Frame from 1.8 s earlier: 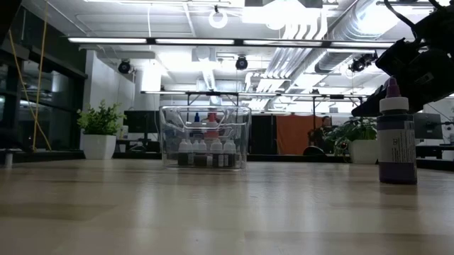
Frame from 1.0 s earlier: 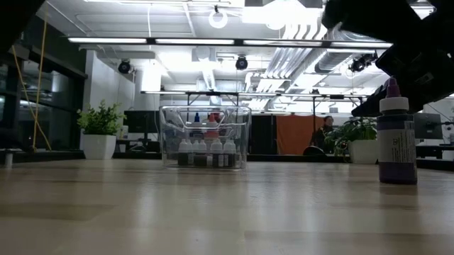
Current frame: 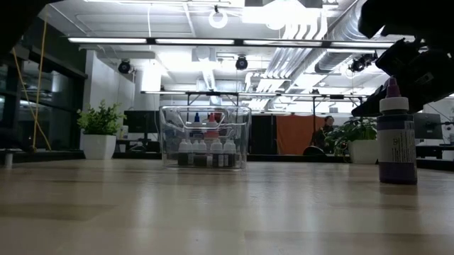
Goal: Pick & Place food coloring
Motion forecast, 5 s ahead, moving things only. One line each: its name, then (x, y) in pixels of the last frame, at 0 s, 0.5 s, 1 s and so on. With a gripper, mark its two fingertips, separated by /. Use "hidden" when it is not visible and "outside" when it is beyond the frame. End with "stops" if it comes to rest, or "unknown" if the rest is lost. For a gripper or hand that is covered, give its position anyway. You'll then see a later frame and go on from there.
dark green food coloring bottle: hidden hidden hidden hidden hidden hidden (453, 131) (316, 0) (276, 5) (244, 14) (245, 41)

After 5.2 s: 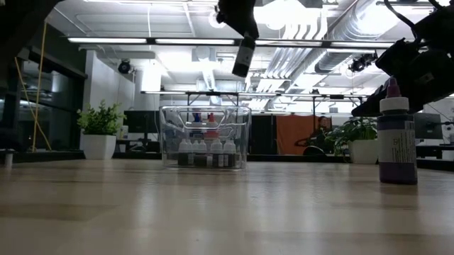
dark green food coloring bottle: (245, 54) (248, 75) (242, 94) (234, 108) (231, 119) (231, 129) (231, 133) stops
left gripper: (246, 38)/(257, 38) (250, 59)/(259, 58) (242, 80)/(249, 79) (233, 94)/(241, 92) (230, 105)/(237, 104) (230, 120)/(238, 119) (229, 128)/(238, 126) (234, 113)/(244, 110) (244, 91)/(252, 85) (267, 50)/(274, 38) (301, 40)/(309, 23)

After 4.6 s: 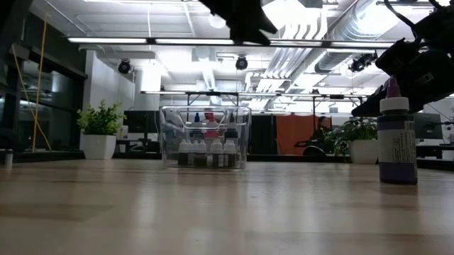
left gripper: (270, 44)/(277, 31) (306, 39)/(314, 22) (342, 34)/(351, 13) (359, 78)/(371, 65) (368, 88)/(382, 77) (375, 89)/(391, 80) (380, 92)/(399, 84) (380, 96)/(399, 89) (380, 100)/(399, 94) (373, 93)/(393, 83) (382, 88)/(401, 79)

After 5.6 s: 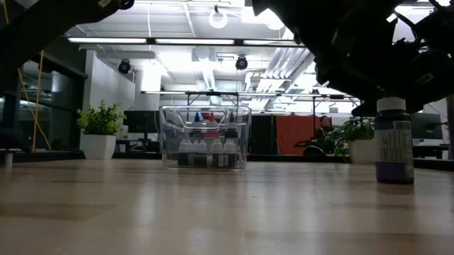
purple food coloring bottle: (393, 132) (393, 132) (393, 132) (393, 132) (393, 132) (393, 132) (395, 132) (396, 132) (397, 132) (376, 110) (307, 47)
left gripper: (380, 101)/(399, 94) (381, 104)/(402, 98) (383, 108)/(405, 102) (383, 109)/(406, 105) (383, 110)/(404, 106) (383, 111)/(403, 106) (384, 112)/(404, 108) (385, 113)/(405, 110) (385, 113)/(405, 110) (368, 92)/(385, 88) (303, 29)/(315, 25)

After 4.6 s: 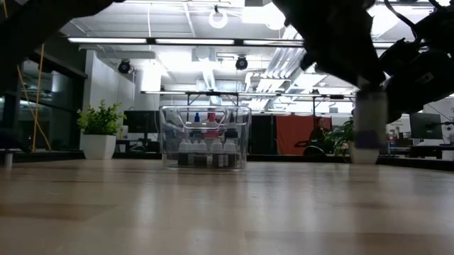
purple food coloring bottle: (370, 105) (292, 33) (239, 6) (225, 26) (220, 58) (220, 86) (224, 100) (227, 114) (230, 127) (231, 133) (232, 134)
left gripper: (364, 86)/(380, 83) (287, 15)/(299, 11) outside outside outside (217, 74)/(228, 74) (220, 88)/(232, 87) (222, 102)/(234, 101) (225, 116)/(236, 116) (225, 123)/(237, 123) (224, 126)/(239, 126)

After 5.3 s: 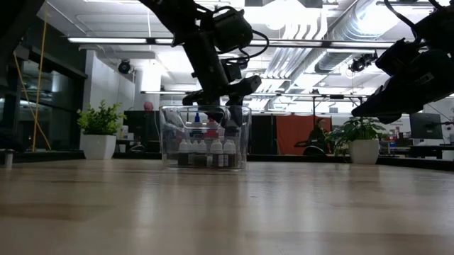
left gripper: (223, 126)/(240, 126) (207, 95)/(222, 91) (190, 63)/(203, 56) (173, 32)/(184, 21) (156, 36)/(152, 18) (137, 31)/(126, 13) (118, 24)/(104, 10) (127, 60)/(124, 54) (121, 65)/(120, 61) stops

